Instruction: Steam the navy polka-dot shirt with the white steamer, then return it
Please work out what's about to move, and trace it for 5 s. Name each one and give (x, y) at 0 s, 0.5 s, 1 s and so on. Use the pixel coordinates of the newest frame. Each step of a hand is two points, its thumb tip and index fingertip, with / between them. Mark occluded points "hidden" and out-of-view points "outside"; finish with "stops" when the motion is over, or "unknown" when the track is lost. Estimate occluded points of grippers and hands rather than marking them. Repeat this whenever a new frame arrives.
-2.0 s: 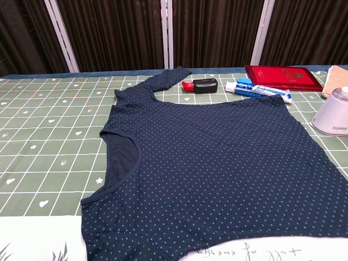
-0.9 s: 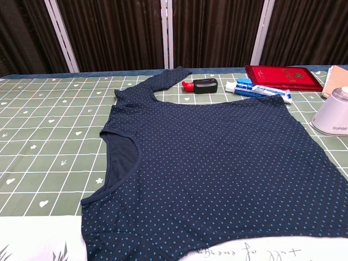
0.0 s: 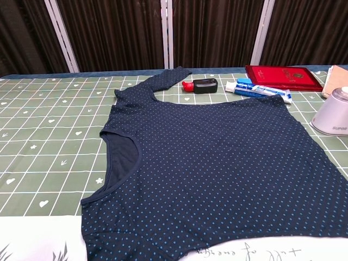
white handheld steamer: (336, 112) (336, 112) (336, 112) (336, 110) (332, 100) (313, 90) (253, 117) (215, 149) (231, 157) (267, 152) (277, 152)
five-fingered robot hand: outside outside outside outside outside (330, 93)/(322, 73) (267, 116)/(253, 97) (230, 145)/(213, 126) (245, 153)/(229, 135) (283, 150)/(267, 130) (292, 151)/(275, 131)

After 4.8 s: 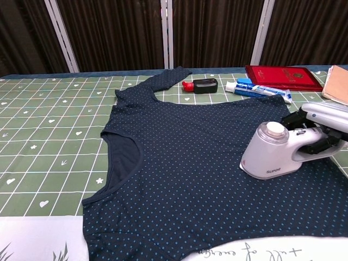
white handheld steamer: (285, 150) (267, 154) (253, 161) (249, 164) (285, 154) (287, 155) (258, 171) (257, 176) (290, 164) (294, 163) (263, 174)
five-fingered robot hand: (300, 150)/(284, 129) (283, 153)/(264, 133) (271, 158)/(250, 138) (270, 159)/(246, 139) (305, 149)/(281, 130) (307, 151)/(284, 132) (280, 164)/(254, 144) (281, 169)/(253, 148) (313, 159)/(287, 139) (318, 160)/(292, 138) (289, 167)/(261, 147)

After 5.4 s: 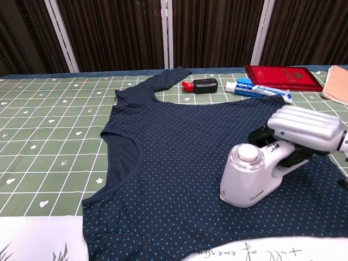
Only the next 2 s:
white handheld steamer: (256, 172) (308, 108) (335, 104) (338, 116) (338, 116)
five-fingered robot hand: (279, 164)/(252, 145) (318, 108)/(300, 88) outside outside outside

